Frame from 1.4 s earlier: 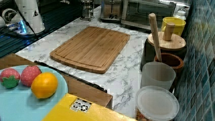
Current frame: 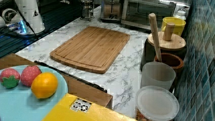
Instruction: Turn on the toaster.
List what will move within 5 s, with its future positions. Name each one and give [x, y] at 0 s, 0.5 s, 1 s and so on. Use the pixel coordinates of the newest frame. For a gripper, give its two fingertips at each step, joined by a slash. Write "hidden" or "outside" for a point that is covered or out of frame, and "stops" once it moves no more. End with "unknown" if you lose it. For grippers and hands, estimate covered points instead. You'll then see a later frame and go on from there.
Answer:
toaster lever: [112, 3] [112, 3] [112, 3] [112, 3] [112, 4] [112, 5] [112, 7] [112, 8] [112, 9] stops
robot gripper: outside outside outside outside outside outside [111, 6]/[113, 6] [111, 7]/[113, 7] [111, 8]/[113, 8] stops

